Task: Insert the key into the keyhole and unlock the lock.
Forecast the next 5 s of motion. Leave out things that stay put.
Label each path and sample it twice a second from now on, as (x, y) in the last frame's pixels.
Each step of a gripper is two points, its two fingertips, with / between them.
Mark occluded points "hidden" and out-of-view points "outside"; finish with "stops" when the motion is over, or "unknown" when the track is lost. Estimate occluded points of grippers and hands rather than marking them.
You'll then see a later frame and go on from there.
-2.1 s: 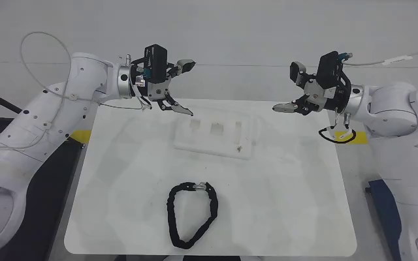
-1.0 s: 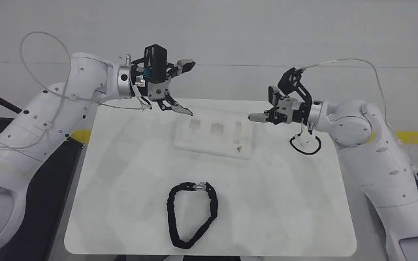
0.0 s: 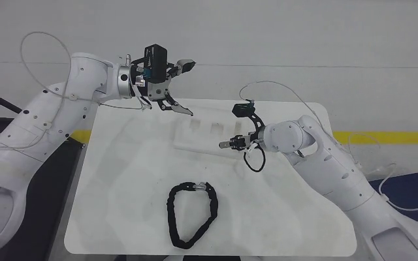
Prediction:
small metal key: (240, 149) (240, 149) hidden hidden hidden hidden hidden hidden (252, 139) (267, 135) (276, 129)
robot's right gripper: (219, 146)/(248, 141) (219, 146)/(248, 141) (218, 148)/(250, 145) (222, 150)/(250, 149) (225, 149)/(243, 150) (230, 149)/(241, 150) (238, 149)/(238, 149) (244, 144)/(244, 144) (250, 140)/(250, 140) (273, 137)/(273, 137) (282, 133)/(282, 133)

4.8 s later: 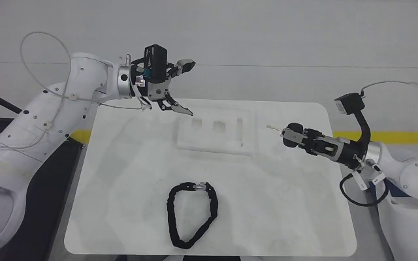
robot's left gripper: (194, 62)/(192, 115) (194, 62)/(192, 115) (194, 83)/(195, 132) (199, 121)/(196, 165) (202, 143)/(193, 185) (204, 149)/(193, 190) (204, 152)/(195, 193) (195, 160)/(189, 201) (196, 166)/(193, 207) (198, 169)/(196, 203) (199, 175)/(198, 195)

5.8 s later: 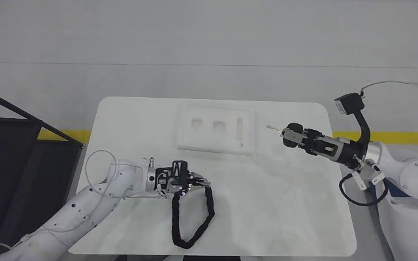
small metal key: (276, 129) (263, 158) (256, 175) (253, 180) (250, 185) (246, 189) (241, 188) (239, 185) (238, 185) stops
black chain lock with silver padlock: (193, 212) (195, 204) (210, 187) (215, 186) (216, 186) (218, 182) (222, 179) (220, 181) stops
robot's left gripper: (203, 180)/(203, 183) (205, 180)/(205, 184) (214, 182)/(213, 187) (222, 177)/(222, 181) (221, 171)/(220, 175) (228, 175)/(227, 179) (230, 169)/(229, 173) (223, 173)/(222, 178) (220, 174)/(219, 178) stops
robot's right gripper: (282, 133)/(282, 133) (268, 160)/(268, 160) (263, 177)/(263, 177) (258, 183)/(259, 183) (258, 183)/(258, 182) (250, 196)/(250, 196) (245, 189)/(245, 189) (246, 186)/(246, 185) (242, 189)/(242, 189) stops

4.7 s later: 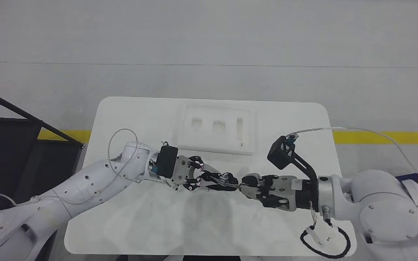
small metal key: (235, 186) (236, 185) (235, 184) (236, 183) (235, 184) (234, 183) (231, 182) (230, 181) (228, 179) (227, 180) (228, 192)
robot's right gripper: (239, 188)/(240, 188) (240, 186)/(240, 186) (239, 185)/(239, 185) (239, 184)/(239, 184) (238, 185)/(238, 185) (237, 184)/(238, 184) (234, 183)/(234, 183) (233, 180)/(233, 180) (231, 179)/(231, 178) (229, 178)/(229, 178) (226, 176)/(228, 174)

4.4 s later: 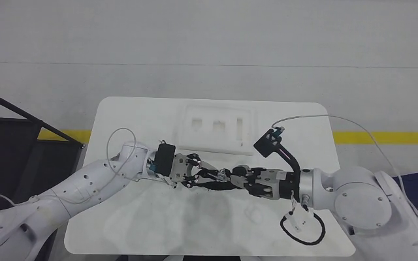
small metal key: (227, 178) (227, 189) (229, 197) (234, 191) (240, 185) (243, 181) (243, 181) hidden hidden hidden hidden
black chain lock with silver padlock: (215, 179) (212, 178) (207, 176) (196, 173) (184, 171) (176, 169) stops
robot's left gripper: (218, 172)/(217, 176) (217, 171)/(216, 175) (212, 160)/(212, 164) (202, 151)/(202, 155) (187, 155)/(187, 159) (176, 154)/(176, 158) stops
robot's right gripper: (230, 178)/(230, 178) (227, 176)/(227, 176) (223, 168)/(237, 153) (240, 183)/(253, 149) (238, 189)/(252, 151) (240, 193)/(247, 154) (239, 195)/(241, 163) (239, 189)/(241, 165) (239, 188)/(240, 171) (238, 185)/(239, 176) (239, 180)/(239, 179)

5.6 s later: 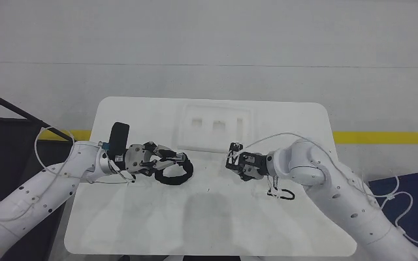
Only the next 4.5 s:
robot's right gripper: (230, 169)/(230, 169) (234, 142)/(234, 142) (241, 134)/(241, 134) (239, 136)/(239, 136) (240, 137)/(241, 137) (241, 136)/(241, 135) (242, 138)/(242, 138) (233, 142)/(248, 136) (226, 146)/(251, 141) (232, 146)/(246, 144)

